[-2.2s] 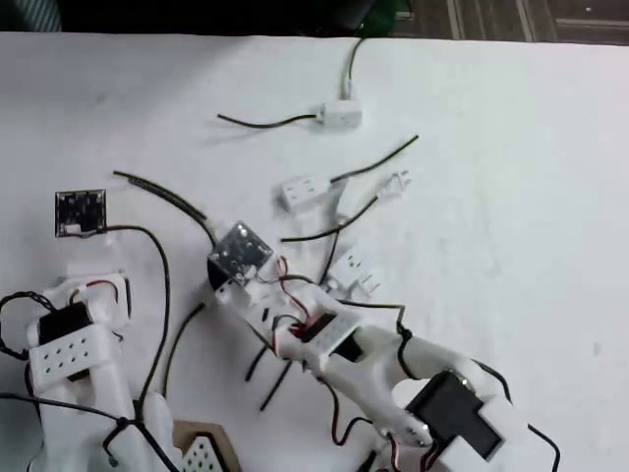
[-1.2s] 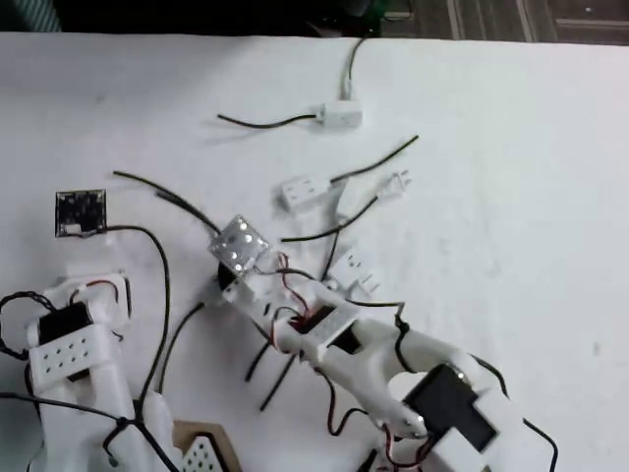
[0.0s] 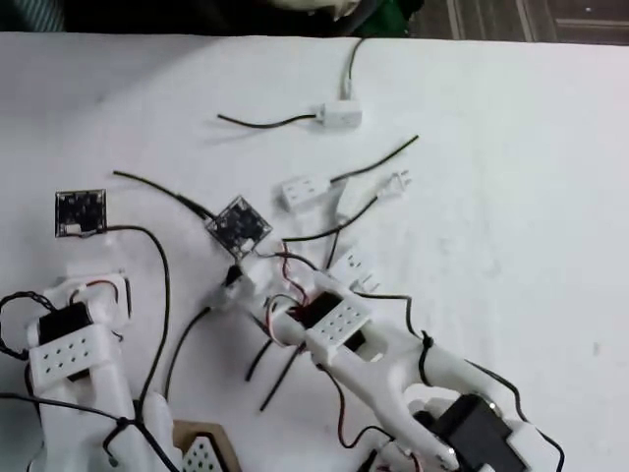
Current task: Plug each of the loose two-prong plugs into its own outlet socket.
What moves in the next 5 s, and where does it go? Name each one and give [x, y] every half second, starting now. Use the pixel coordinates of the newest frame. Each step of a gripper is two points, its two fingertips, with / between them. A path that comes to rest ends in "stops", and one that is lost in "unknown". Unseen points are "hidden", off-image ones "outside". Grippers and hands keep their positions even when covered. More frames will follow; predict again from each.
white socket with inserted plug: [231, 292] [227, 290] [257, 223] [331, 138] [385, 109] [393, 115] stops
white two-prong plug: [359, 293] [359, 293] [359, 293] [359, 293] [359, 293] [359, 293] [359, 293] [359, 293] [352, 298] [346, 302] [339, 307]
left gripper: [116, 297]/[106, 295] [116, 297]/[106, 295] [116, 297]/[106, 295] [116, 297]/[106, 295] [120, 296]/[110, 294] [124, 295]/[114, 293] [127, 295]/[117, 293] stops
right gripper: [229, 281]/[244, 269] [228, 281]/[243, 269] [259, 219]/[273, 208] [336, 138]/[352, 130] [386, 109]/[405, 104] [387, 143]/[408, 136] [380, 192]/[402, 179] [374, 241]/[397, 222] [362, 268]/[379, 245] [351, 295]/[360, 267] [339, 322]/[342, 289]

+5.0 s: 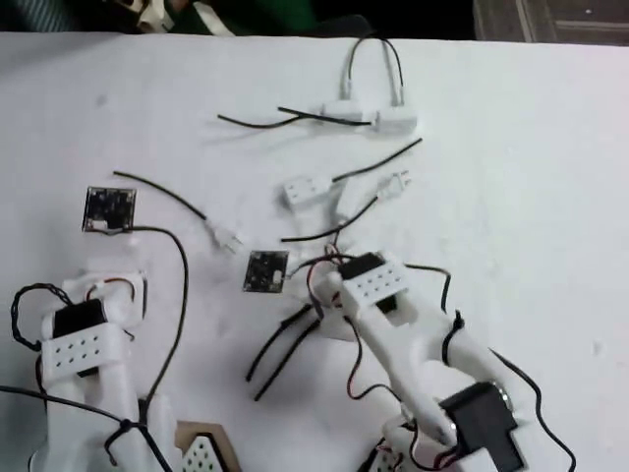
white two-prong plug: [339, 307] [357, 292] [366, 287] [369, 298] [371, 317] [367, 327] [365, 329] [356, 336] hidden hidden hidden
right gripper: [339, 322]/[342, 289] [356, 307]/[366, 278] [363, 298]/[377, 274] [367, 307]/[377, 286] [373, 326]/[375, 304] [368, 335]/[368, 315] [362, 338]/[361, 318] [359, 345]/[356, 326] [374, 312]/[374, 294] [383, 298]/[389, 282] [390, 290]/[401, 278]

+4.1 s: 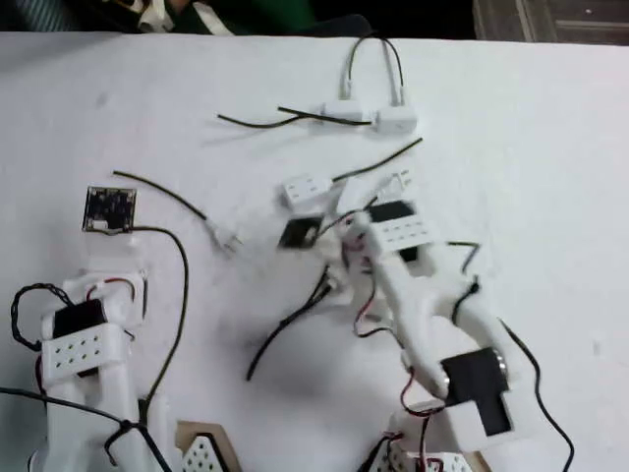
white two-prong plug: hidden hidden hidden [402, 274] [405, 278] [408, 282] [413, 283] [423, 275] [440, 272] [441, 274] [433, 277]
left gripper: [132, 296]/[122, 294] [132, 296]/[122, 294] [132, 296]/[122, 294] [132, 296]/[122, 294] [132, 296]/[122, 294] [132, 296]/[122, 294] [132, 296]/[122, 294] [132, 296]/[122, 294] [149, 292]/[140, 289] [197, 293]/[188, 288] [255, 280]/[246, 272]
right gripper: [378, 304]/[379, 286] [385, 296]/[391, 282] [391, 288]/[403, 277] [397, 283]/[414, 274] [401, 288]/[417, 280] [405, 294]/[421, 285] [409, 296]/[426, 287] [417, 285]/[434, 276] [432, 278]/[450, 273] [432, 275]/[451, 276] [423, 276]/[443, 279]

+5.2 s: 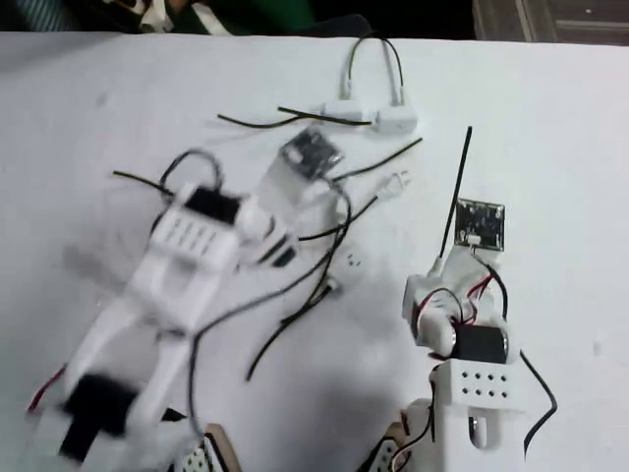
white two-prong plug: [434, 278] [434, 278] [434, 278] [434, 279] [434, 279] [434, 280] [434, 280] [416, 284] [324, 287] [263, 287] [254, 288]
white outlet socket: [307, 192] [305, 188] [304, 184] [298, 196] [284, 233] [269, 269] [265, 282] stops
left gripper: [275, 253]/[265, 243] [287, 231]/[276, 217] [298, 210]/[287, 191] [299, 210]/[288, 188] [285, 243]/[273, 222] [271, 277]/[258, 255] [263, 288]/[249, 265] [228, 274]/[213, 255] [169, 299]/[154, 289] [135, 317]/[120, 312] [136, 318]/[123, 314]
right gripper: [425, 277]/[444, 281] [425, 277]/[444, 281] [425, 277]/[444, 281] [425, 278]/[444, 282] [425, 278]/[444, 282] [425, 279]/[444, 283] [425, 279]/[444, 283] [407, 283]/[426, 286] [314, 289]/[333, 281] [248, 286]/[269, 273] [238, 286]/[256, 273]

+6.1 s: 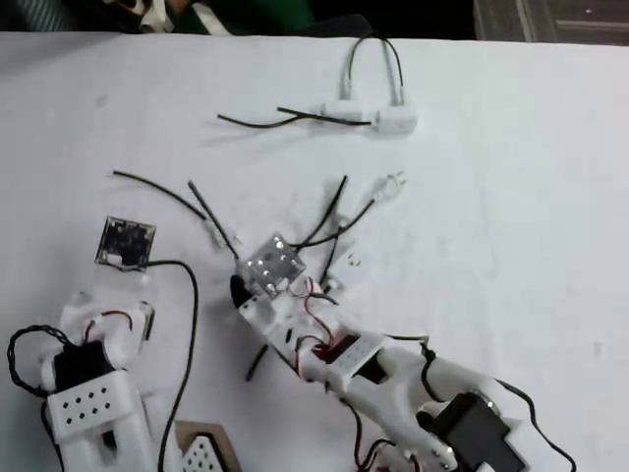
white two-prong plug: [249, 277] [251, 279] [254, 281] [254, 282] [259, 286] [268, 286] [276, 284] [284, 282] [290, 280] [297, 272] [304, 263]
white outlet socket: [263, 287] [263, 287] [265, 287] [268, 287] [276, 287] [282, 286] [289, 289] [294, 291] stops
white outlet socket: [350, 200] [350, 200] [350, 200] [350, 200] [354, 201] [361, 204] [364, 207] stops
right gripper: [235, 278]/[255, 266] [237, 280]/[257, 268] [242, 287]/[261, 273] [244, 290]/[263, 275] [249, 297]/[266, 280] [258, 299]/[275, 282] [267, 296]/[284, 279] [275, 294]/[292, 276] [280, 291]/[297, 273] [287, 283]/[304, 267] [293, 269]/[312, 260]

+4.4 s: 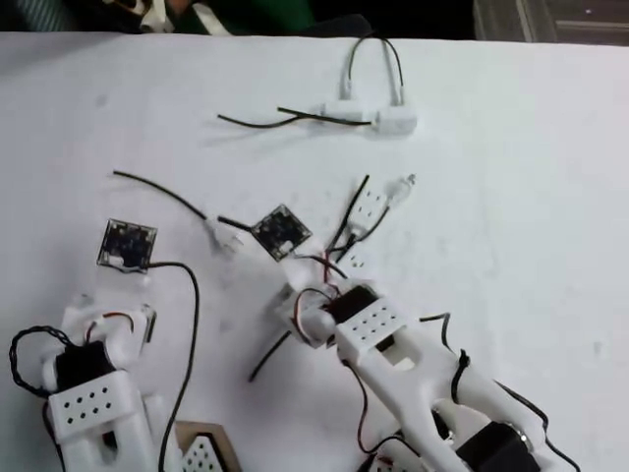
white two-prong plug: [296, 274] [303, 265] [310, 255] [305, 251] [292, 249] [284, 248] [286, 245] [296, 243] [304, 248] [298, 251] [291, 254]
left gripper: [136, 319]/[124, 315] [136, 319]/[124, 315] [136, 319]/[124, 315] [136, 319]/[124, 316] [137, 321]/[125, 317] [138, 322]/[126, 318] [138, 322]/[126, 318] [138, 322]/[126, 318] [140, 316]/[127, 312] [153, 287]/[132, 284] [165, 257]/[137, 257]
right gripper: [286, 285]/[303, 268] [292, 272]/[310, 261] [298, 259]/[317, 254] [294, 248]/[313, 248] [282, 239]/[302, 244] [275, 235]/[294, 241] [276, 232]/[296, 236] [284, 233]/[305, 233] [293, 245]/[312, 239] [286, 244]/[303, 238] [279, 244]/[295, 237]

